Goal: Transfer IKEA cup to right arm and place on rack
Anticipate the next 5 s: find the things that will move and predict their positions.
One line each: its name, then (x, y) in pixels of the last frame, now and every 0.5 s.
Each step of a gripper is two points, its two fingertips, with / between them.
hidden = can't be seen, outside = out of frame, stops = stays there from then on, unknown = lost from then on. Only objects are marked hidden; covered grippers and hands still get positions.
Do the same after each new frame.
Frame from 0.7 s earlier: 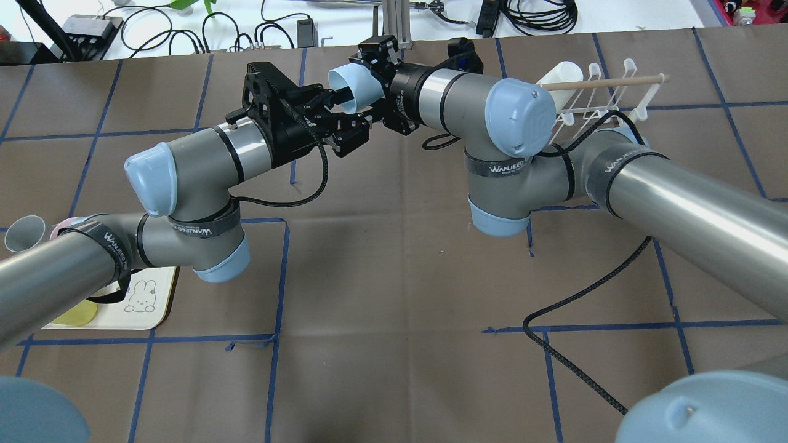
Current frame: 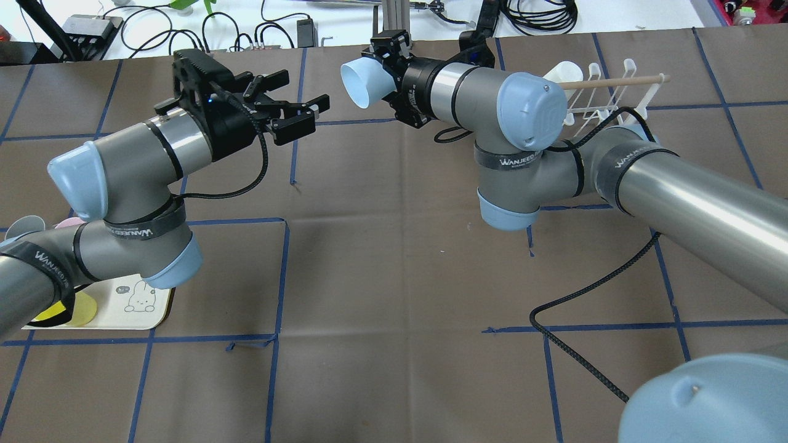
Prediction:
light blue cup: (367, 81) (435, 53) (491, 37) (559, 18) (634, 4) (638, 14) (641, 24) (643, 33) (638, 42) (632, 47) (614, 84)
robot's left gripper: (292, 76)/(329, 99) (250, 78)/(287, 93) (215, 79)/(257, 81) (202, 112)/(256, 108) (176, 144)/(238, 142) (181, 151)/(242, 149) (190, 144)/(251, 143) (188, 140)/(250, 139) stops
robot's right gripper: (368, 54)/(380, 91) (433, 24)/(447, 57) (480, 16)/(506, 32) outside outside (644, 1)/(679, 1) (633, 17)/(665, 18) (626, 25)/(657, 25) (621, 34)/(652, 34) (616, 42)/(646, 41) (611, 43)/(652, 42)

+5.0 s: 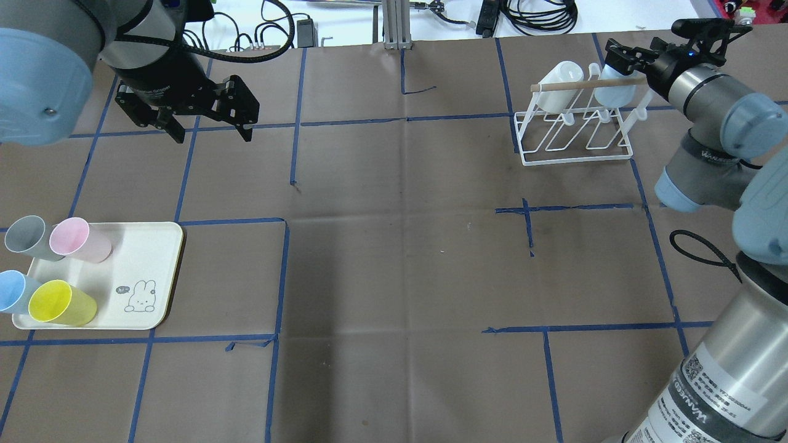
robot's right gripper: (611, 43)/(652, 42) (615, 33)/(657, 33) (628, 16)/(671, 21) (638, 27)/(688, 35) (600, 64)/(651, 76) (551, 132)/(608, 133) (513, 165)/(574, 156) (511, 165)/(573, 157) (516, 167)/(580, 159) stops

